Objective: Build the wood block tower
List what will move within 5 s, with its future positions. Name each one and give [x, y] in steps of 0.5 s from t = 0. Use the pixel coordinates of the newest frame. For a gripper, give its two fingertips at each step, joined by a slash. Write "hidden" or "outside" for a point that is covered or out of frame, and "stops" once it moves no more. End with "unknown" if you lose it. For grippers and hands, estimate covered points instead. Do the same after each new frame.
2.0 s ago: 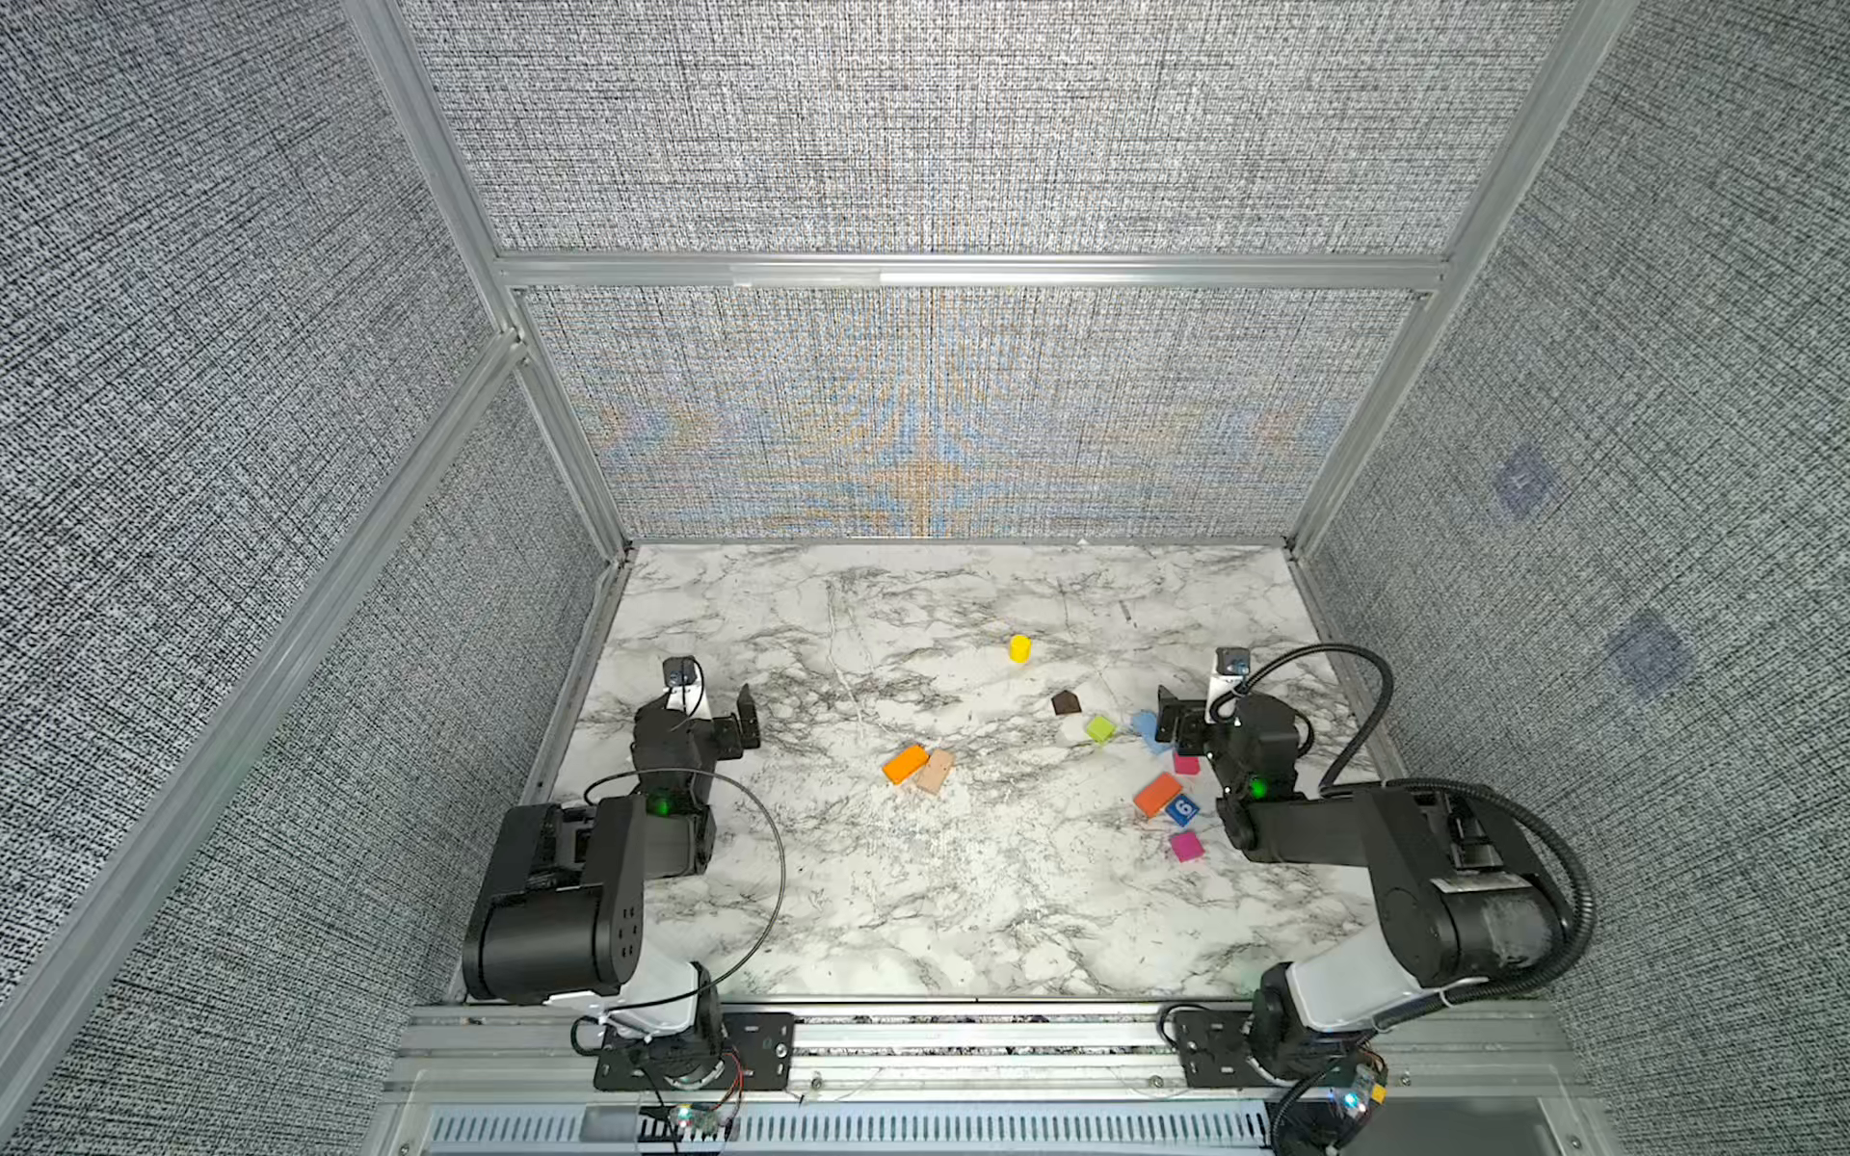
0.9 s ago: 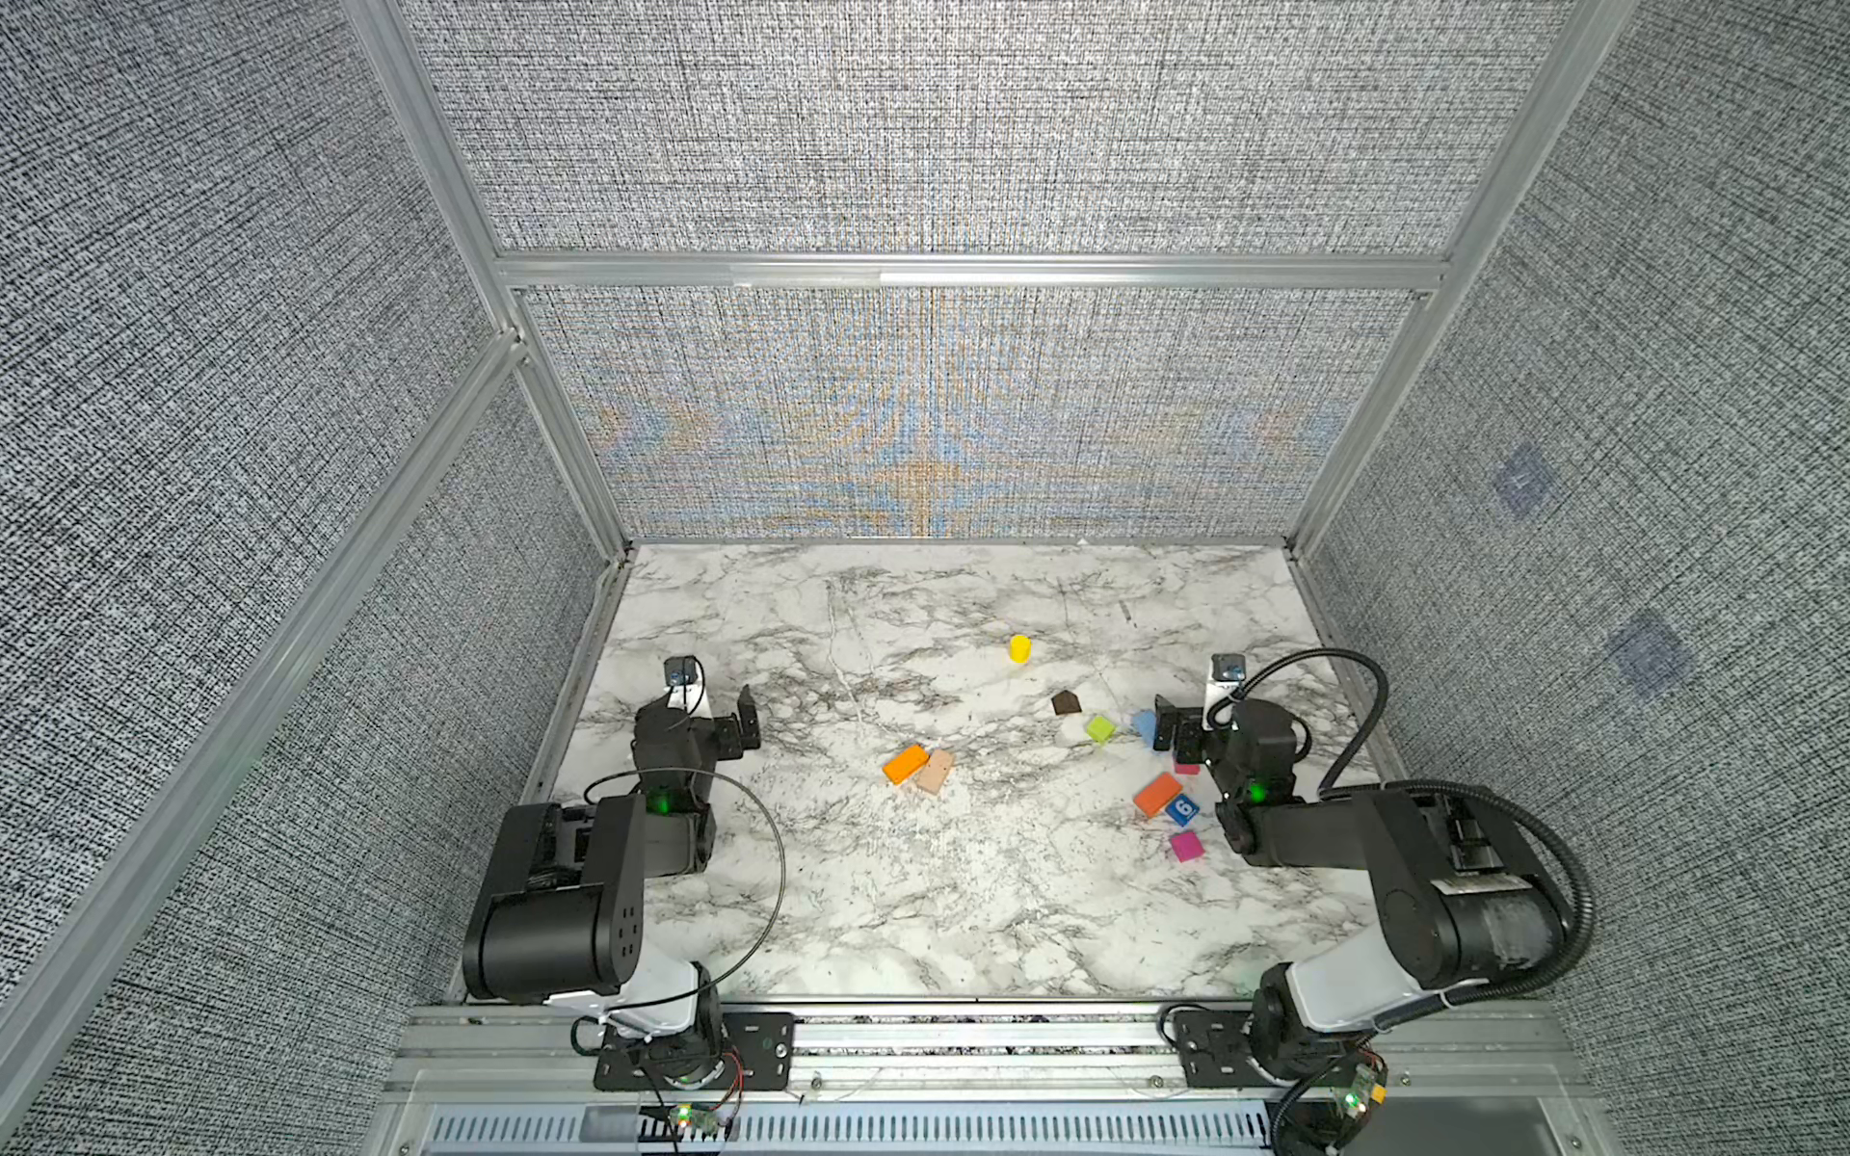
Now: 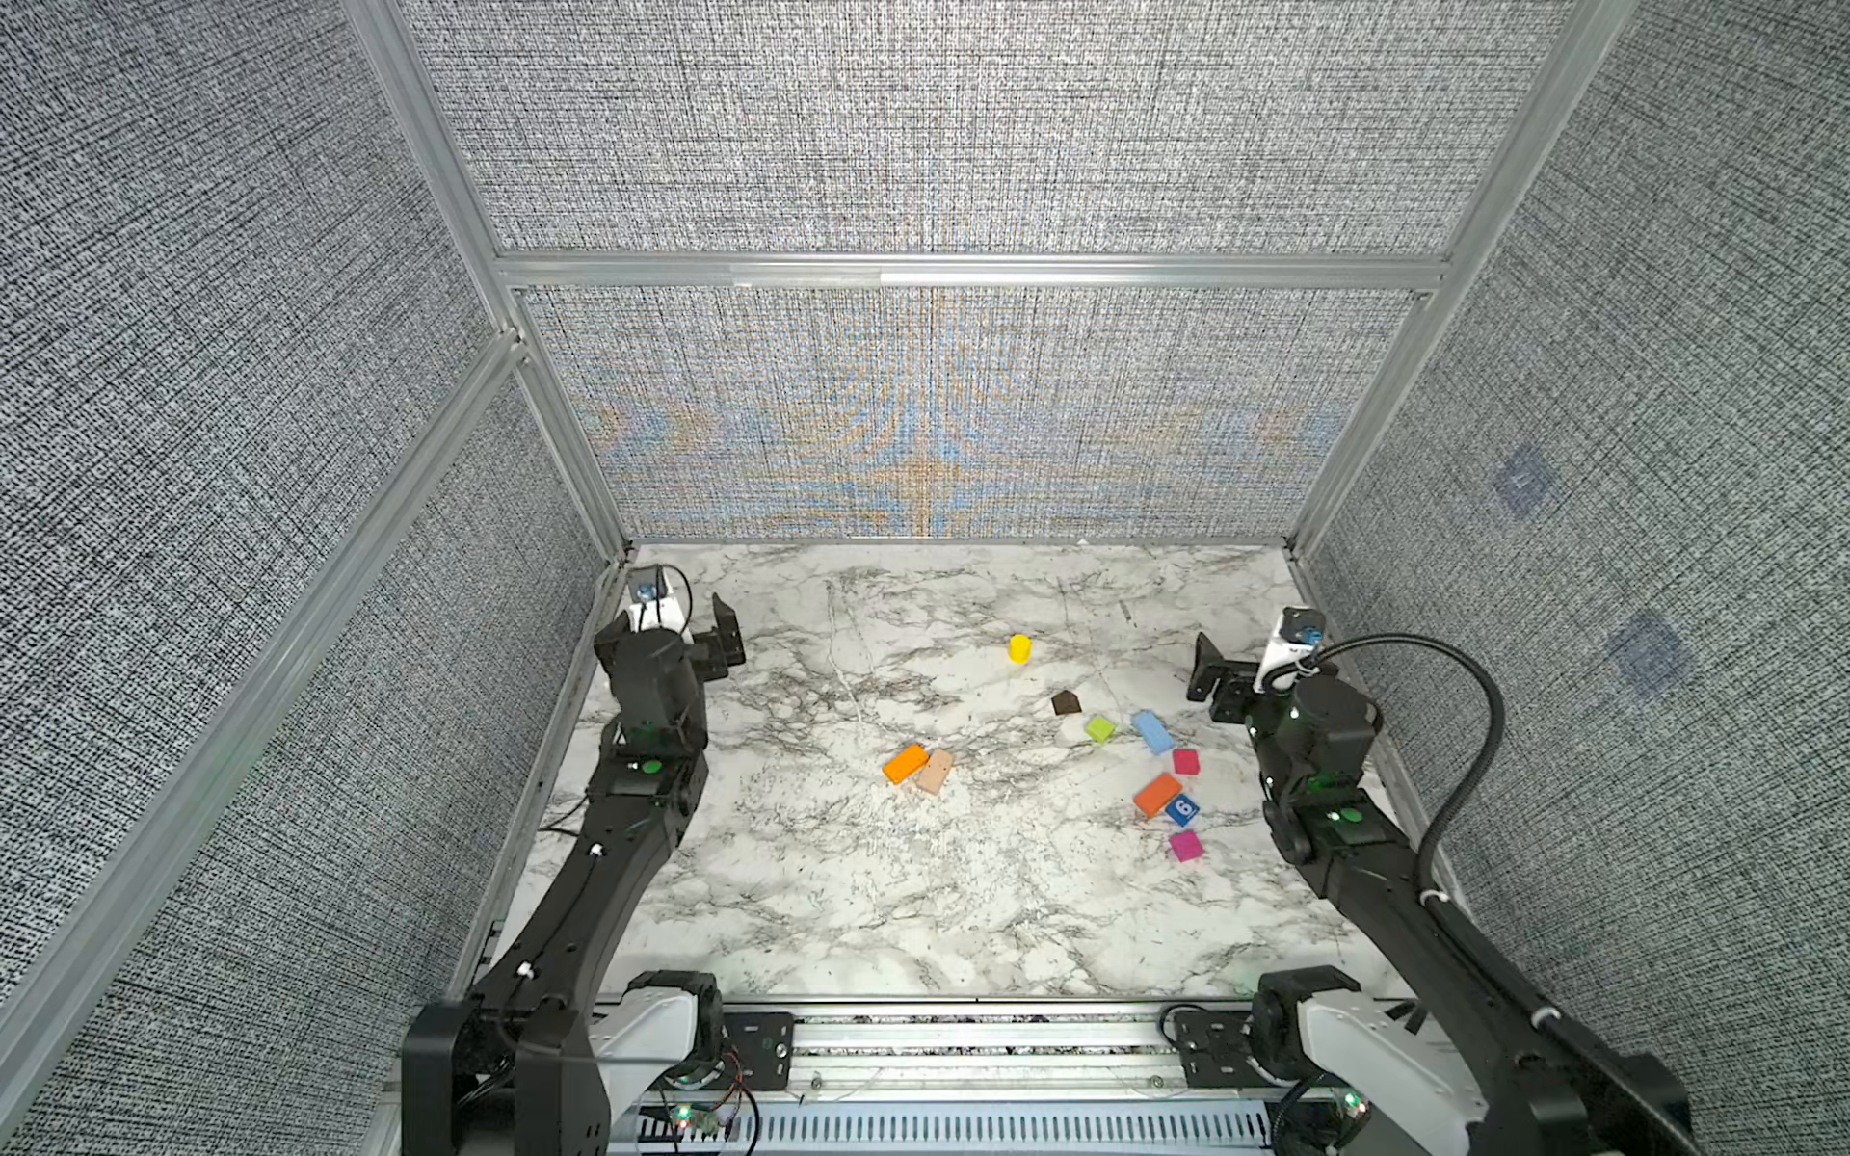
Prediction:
natural wood block: [934, 769] [934, 769] [934, 769] [934, 769] [934, 769] [934, 769] [935, 769] [942, 771] hidden hidden [991, 769]
robot's left gripper: [630, 613]/[714, 598] [766, 652]/[845, 650] [843, 659]/[907, 671] [821, 694]/[890, 698] [749, 733]/[816, 711] [731, 746]/[795, 714] [725, 750]/[789, 716] [723, 751]/[787, 716] [726, 749]/[789, 713] [733, 748]/[797, 716] [742, 741]/[807, 711]
robot's right gripper: [1204, 637]/[1285, 645] [1174, 661]/[1246, 676] [1124, 696]/[1188, 703] [1057, 711]/[1113, 710] [964, 732]/[1015, 724] [938, 754]/[988, 741] [925, 762]/[976, 748] [926, 768]/[967, 755] [950, 774]/[972, 766] [982, 769]/[999, 766] [979, 764]/[1022, 758]

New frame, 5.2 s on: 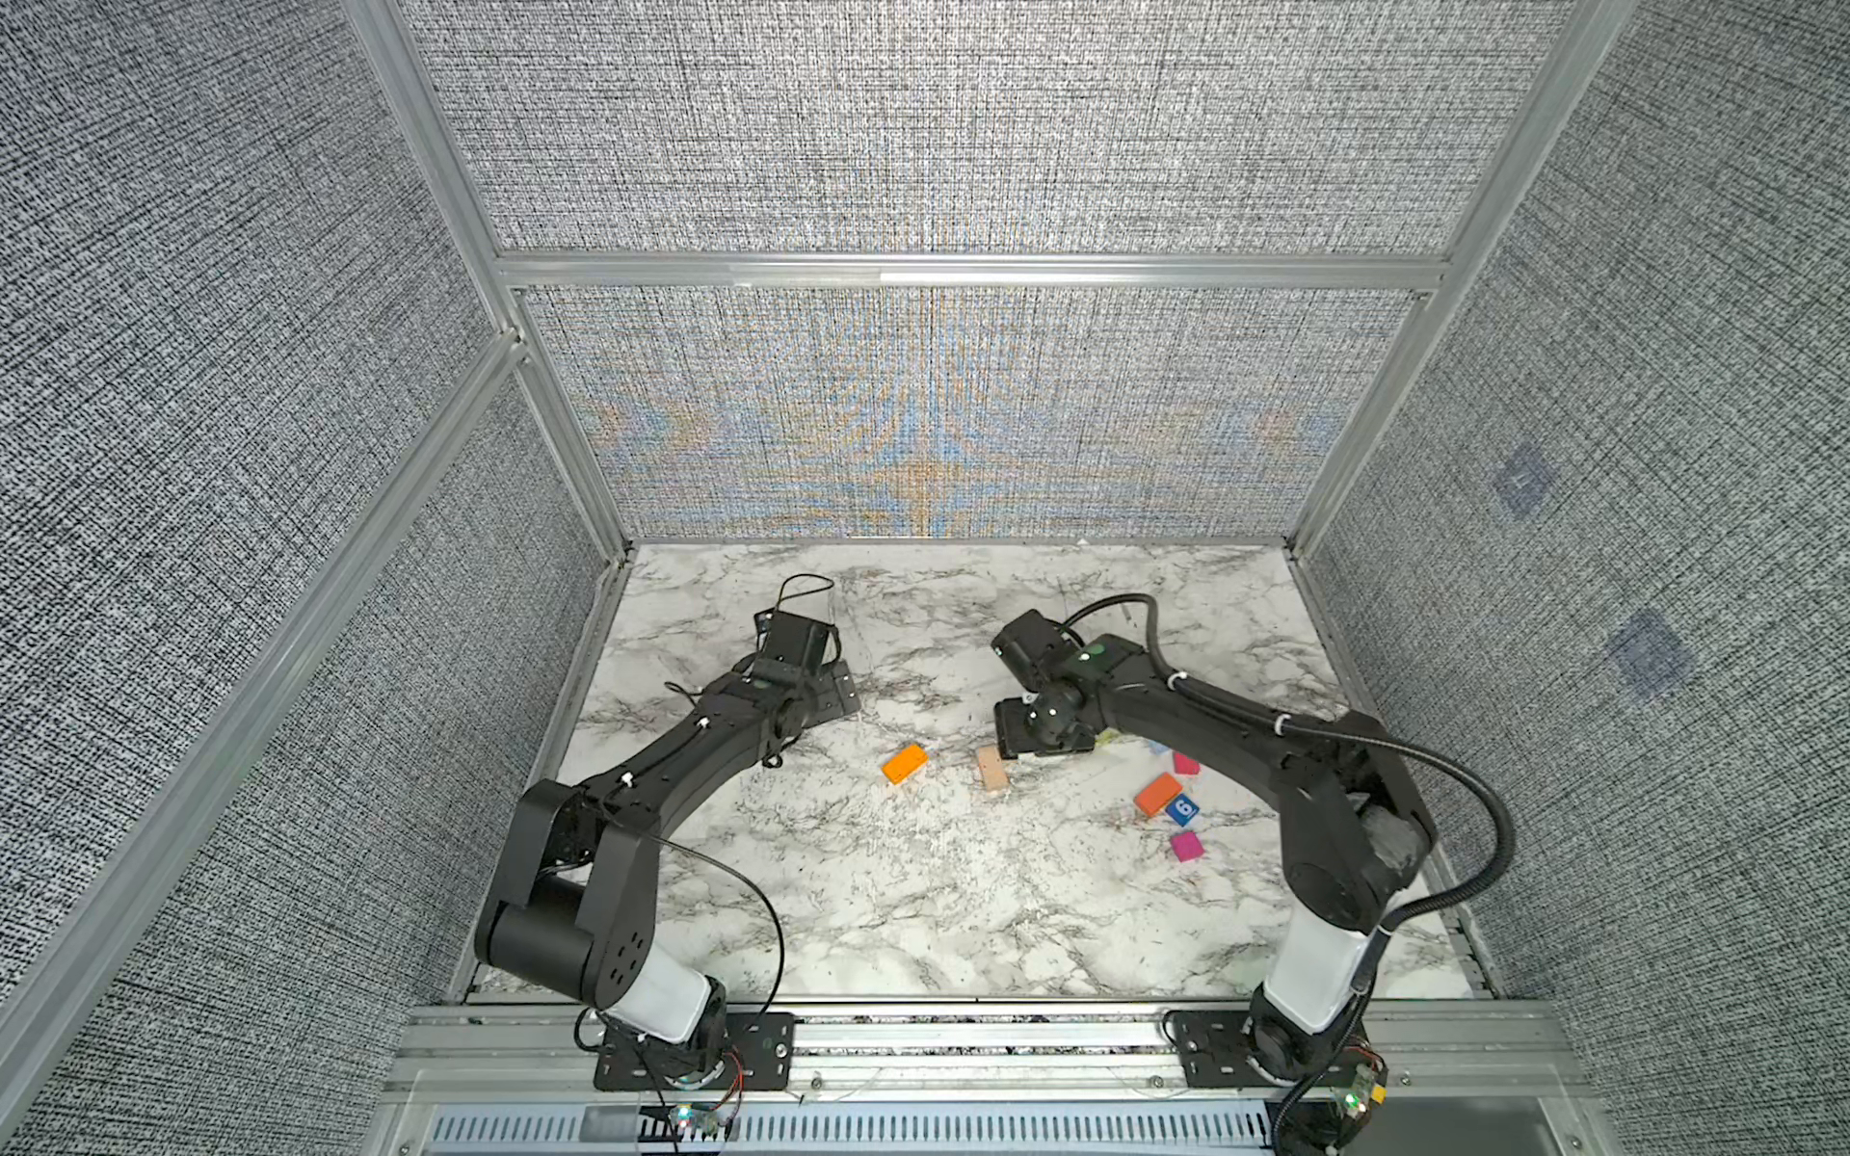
lime green cube: [1099, 728] hidden [1099, 728] [1101, 730] [1107, 734] [1107, 732] [1107, 731] hidden hidden hidden [993, 754]
robot's left gripper: [775, 710]/[842, 687] [839, 661]/[905, 646] [856, 654]/[919, 642] [857, 661]/[920, 650] [853, 668]/[916, 657] [852, 666]/[916, 653] [843, 665]/[909, 653] [809, 723]/[878, 709] [797, 752]/[867, 735] stops
robot's right gripper: [1007, 744]/[1055, 740] [1092, 723]/[1138, 729] [1086, 712]/[1127, 719] [1088, 716]/[1122, 721] [1095, 729]/[1128, 734] [1099, 731]/[1121, 734] [1092, 727]/[1112, 728] [1044, 727]/[1064, 725] [997, 731]/[1016, 727] [984, 746]/[1003, 741] [978, 755]/[997, 749]

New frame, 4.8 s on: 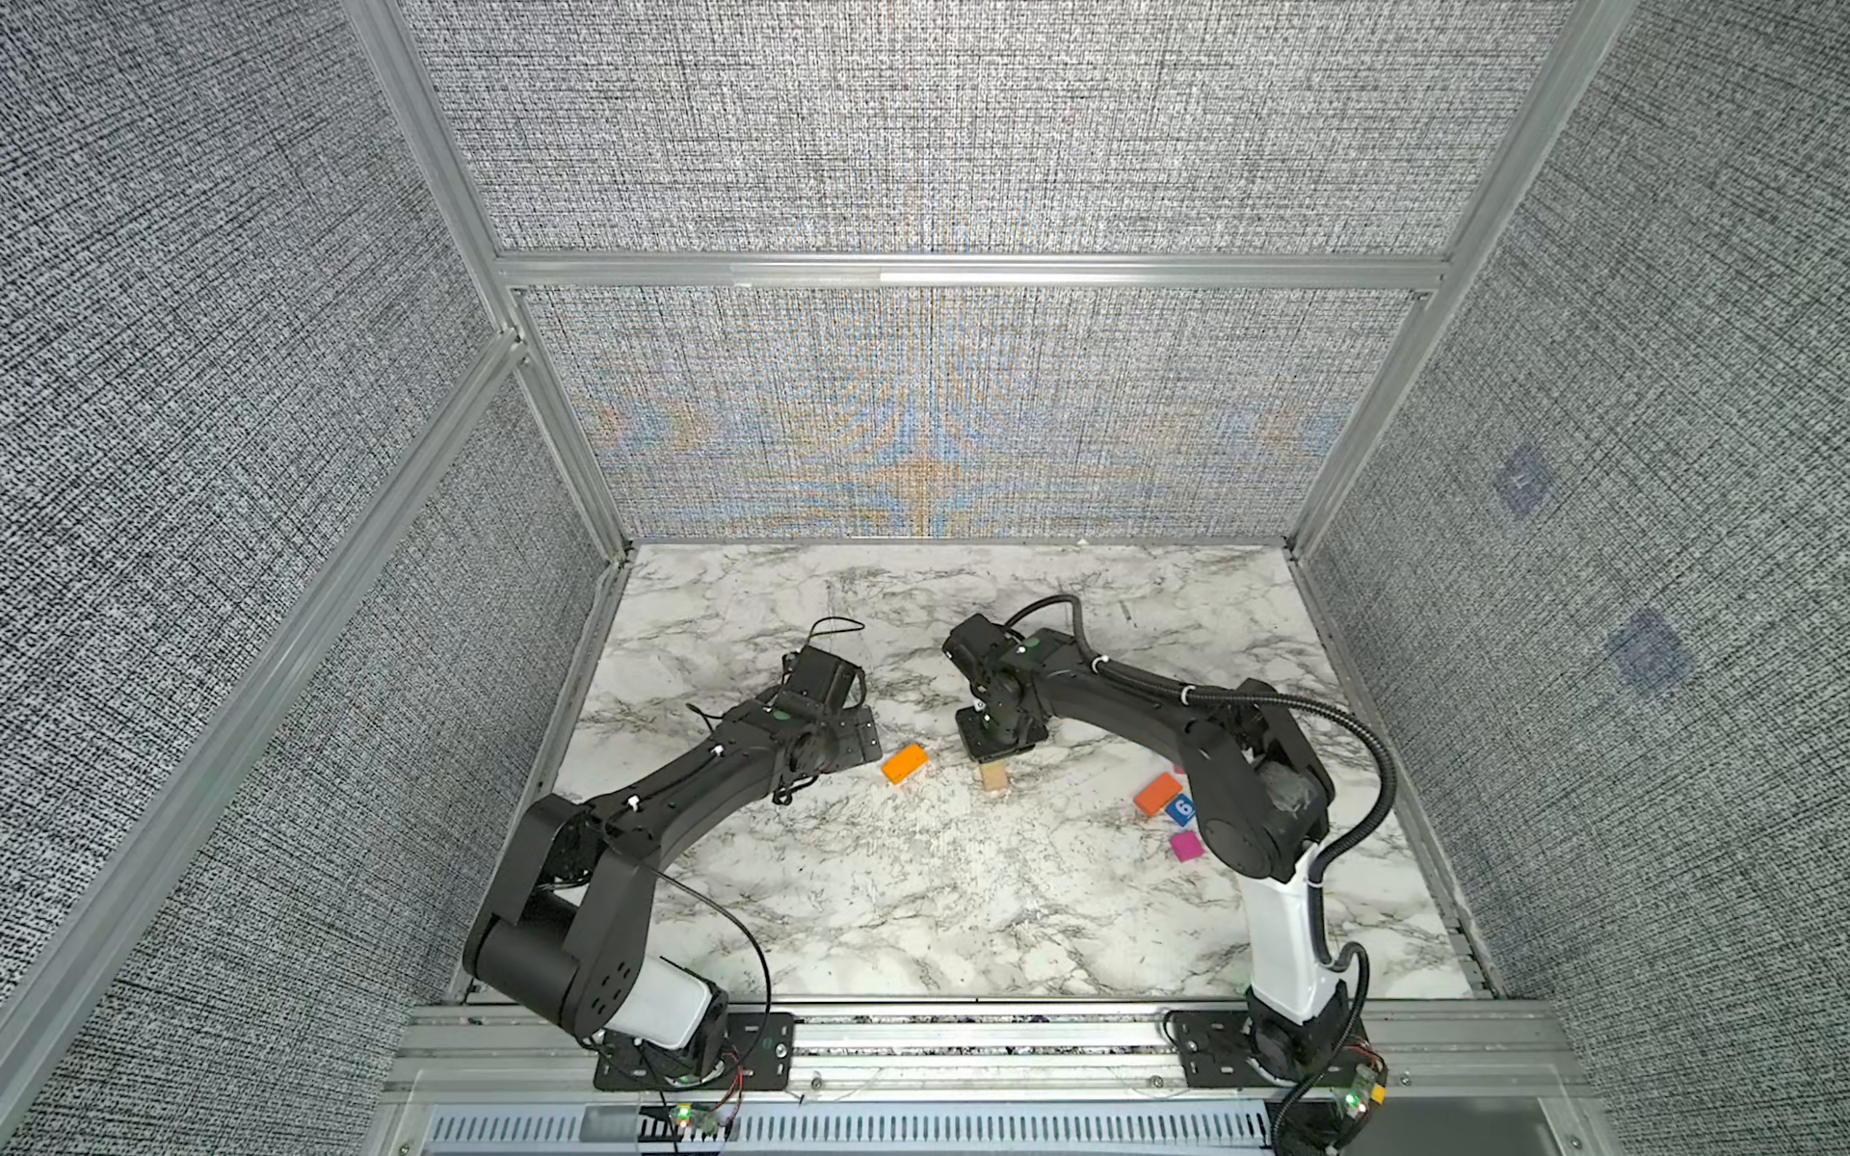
robot's left gripper: [798, 758]/[866, 739] [795, 757]/[864, 739] [795, 757]/[863, 738] [794, 757]/[863, 738] [794, 745]/[864, 728] [837, 712]/[908, 704] [891, 698]/[959, 694] [904, 694]/[970, 690] stops
robot's right gripper: [979, 753]/[998, 748] [979, 753]/[997, 748] [982, 751]/[1001, 746] [979, 754]/[1002, 748] [973, 745]/[1019, 734] [1068, 727]/[1116, 728] [1151, 759]/[1196, 772] [1166, 755]/[1202, 767] [1171, 745]/[1203, 754] [1170, 748]/[1198, 756] [1165, 760]/[1195, 768]

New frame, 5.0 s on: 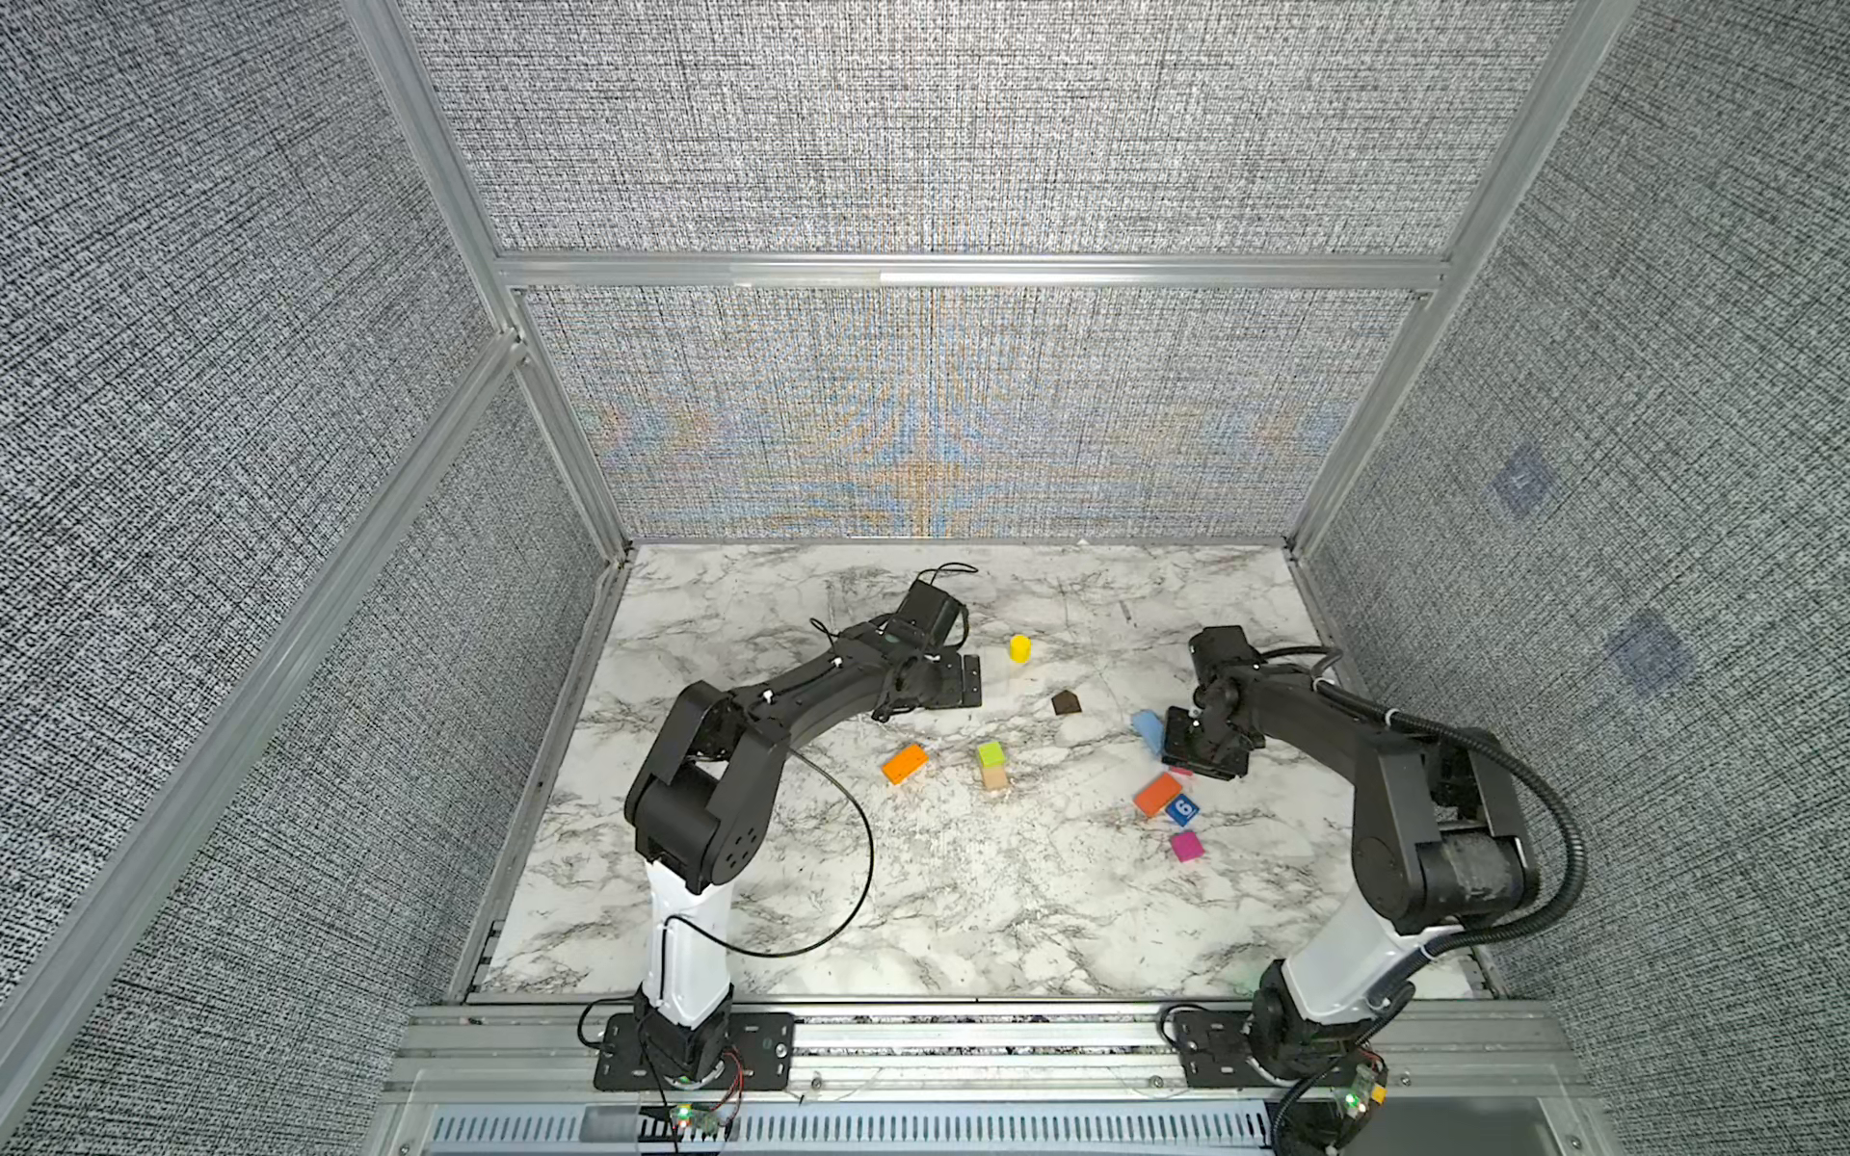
robot's left gripper: [908, 693]/[974, 689] [907, 692]/[973, 688] [899, 695]/[966, 691] [871, 731]/[939, 724] [842, 764]/[912, 755] stops
robot's right gripper: [1165, 760]/[1195, 768] [1168, 764]/[1189, 769] [1171, 756]/[1191, 762] [1134, 753]/[1155, 755] [1068, 774]/[1089, 772] [1015, 775]/[1035, 772] [992, 784]/[1012, 780] [991, 780]/[1011, 776] [989, 779]/[1009, 775] [984, 780]/[1013, 774] [979, 773]/[1020, 765]

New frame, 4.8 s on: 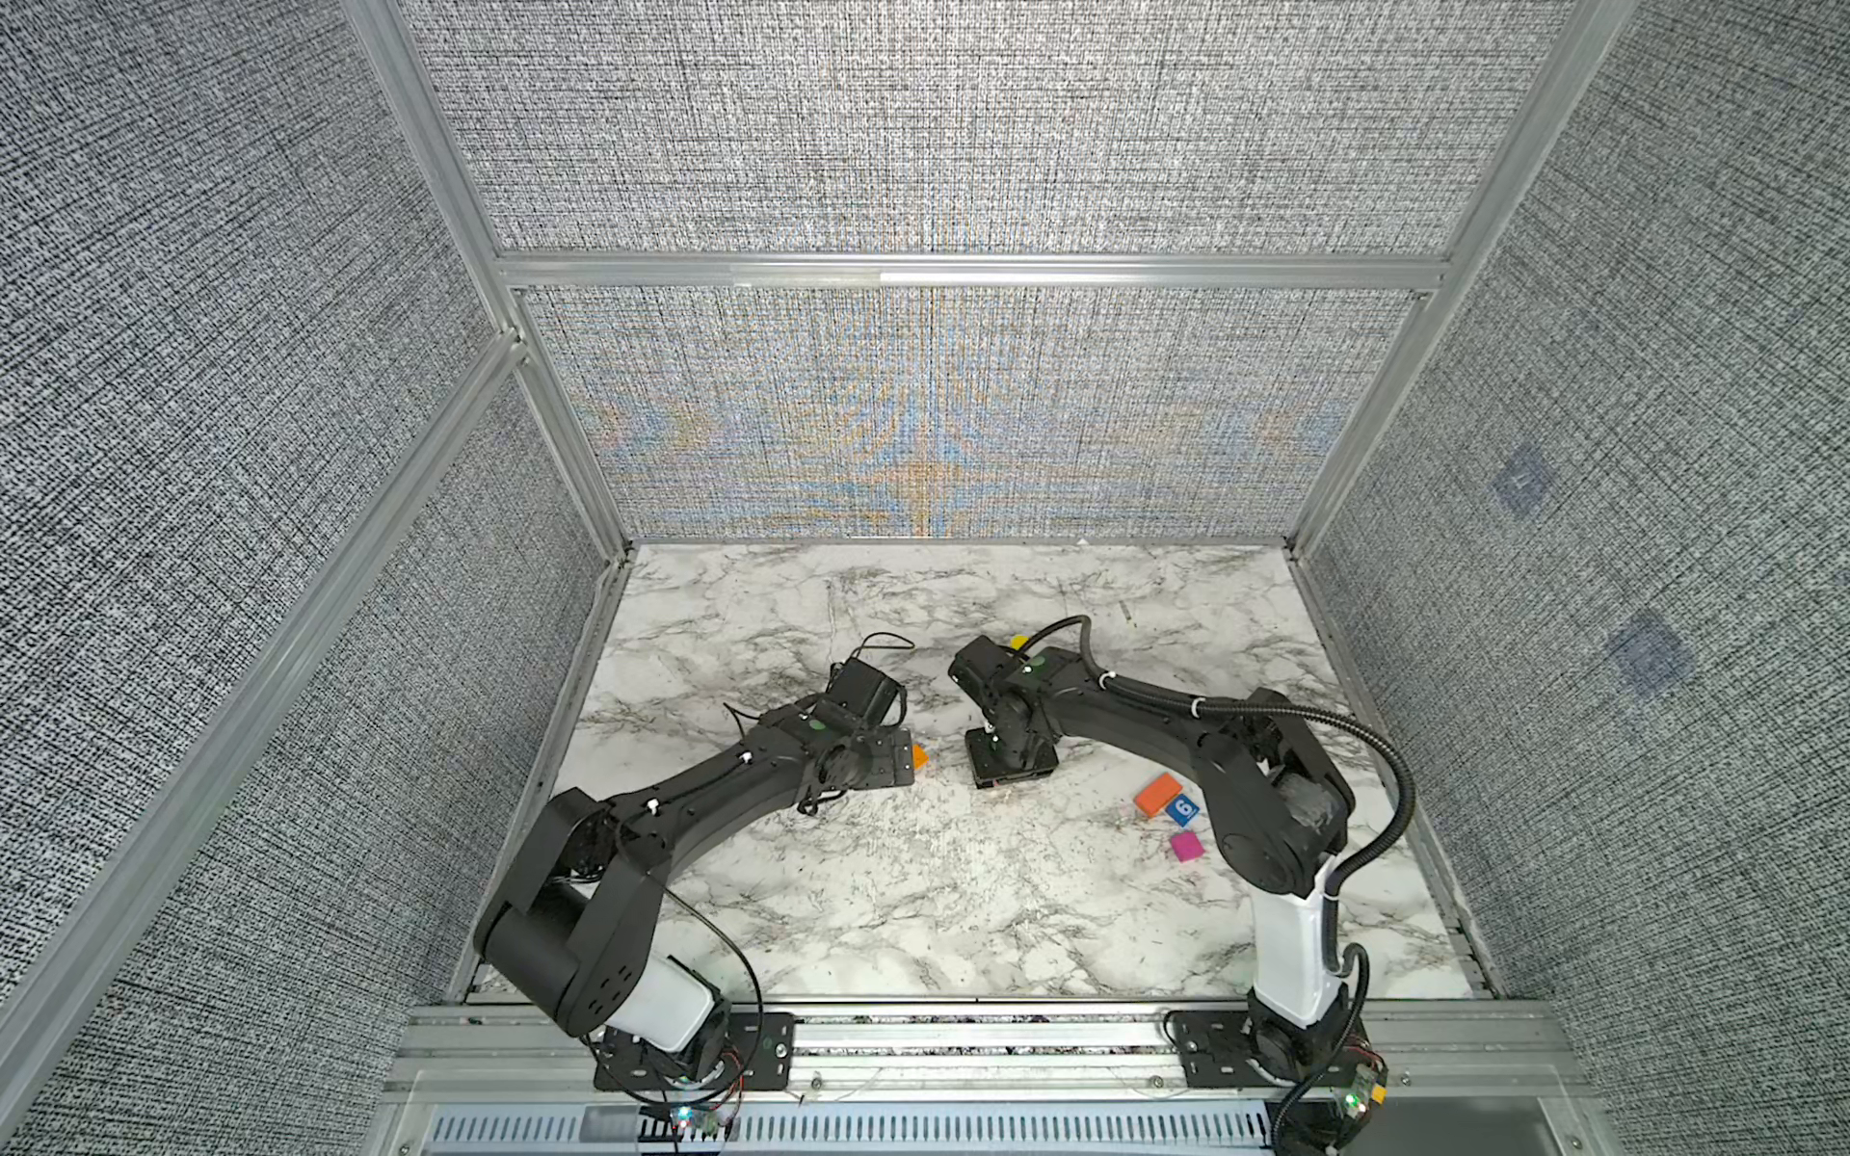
robot's left gripper: [830, 768]/[901, 762] [845, 762]/[896, 761] [851, 762]/[915, 768] [865, 768]/[927, 775] [890, 772]/[943, 779] [909, 778]/[956, 784] [894, 758]/[963, 767] [879, 751]/[949, 759] [879, 745]/[939, 750] [893, 751]/[942, 754] [902, 756]/[934, 757]
robot's right gripper: [981, 780]/[1016, 774] [994, 775]/[1039, 764] [1048, 786]/[1097, 777] [1058, 796]/[1108, 786] [1064, 800]/[1114, 791] [1070, 797]/[1120, 789] [1122, 792]/[1174, 798] [1182, 811]/[1217, 825] [1174, 783]/[1214, 800] [1144, 768]/[1205, 791] [1132, 757]/[1198, 781]

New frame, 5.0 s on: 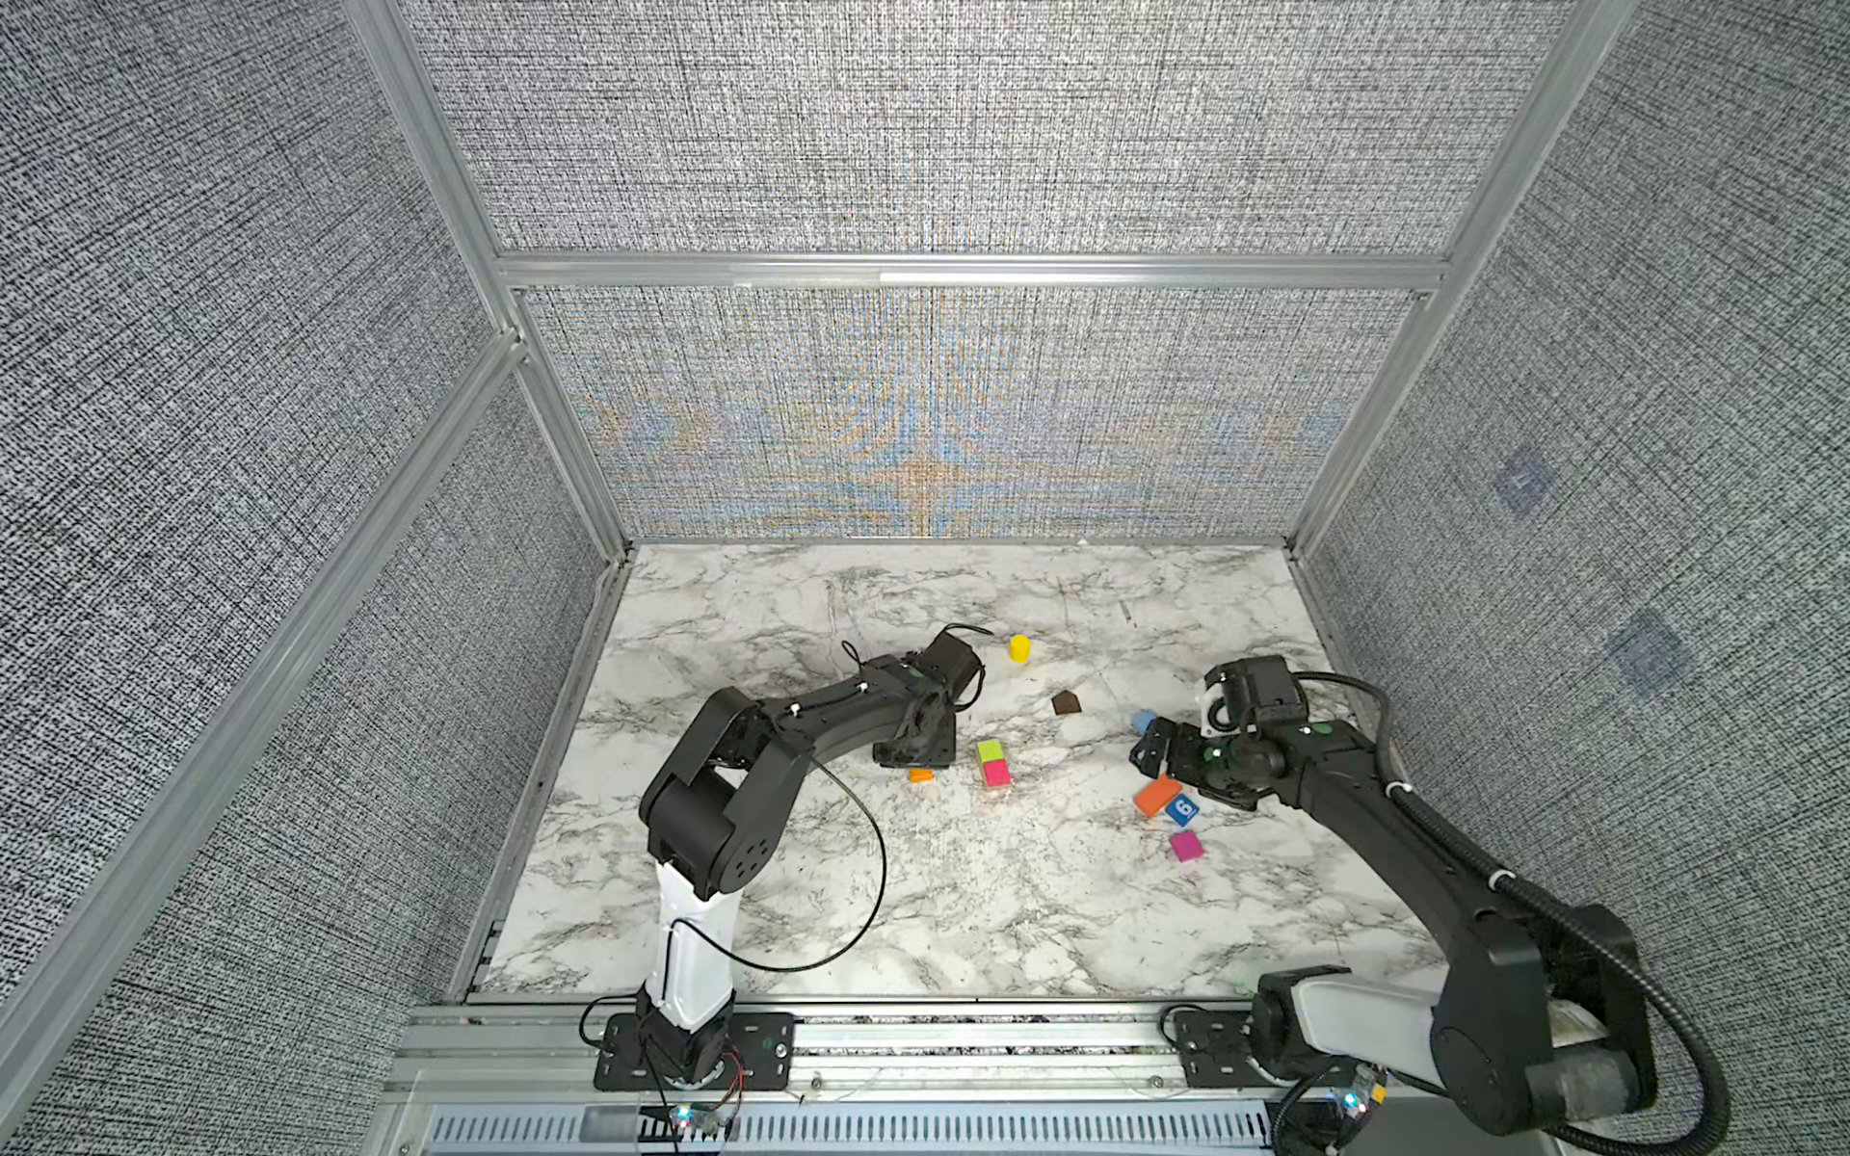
orange rectangular block: [922, 763] [920, 758] [931, 743] [961, 741] [985, 746] [996, 750] stops
robot's left gripper: [903, 755]/[934, 756] [908, 754]/[929, 755] [918, 733]/[940, 734] [947, 730]/[970, 728] [973, 738]/[995, 734] [980, 742]/[1001, 737] [983, 747]/[1004, 742] [984, 753]/[1005, 748] [983, 756]/[1007, 750] [973, 753]/[1023, 743] [921, 720]/[997, 712]

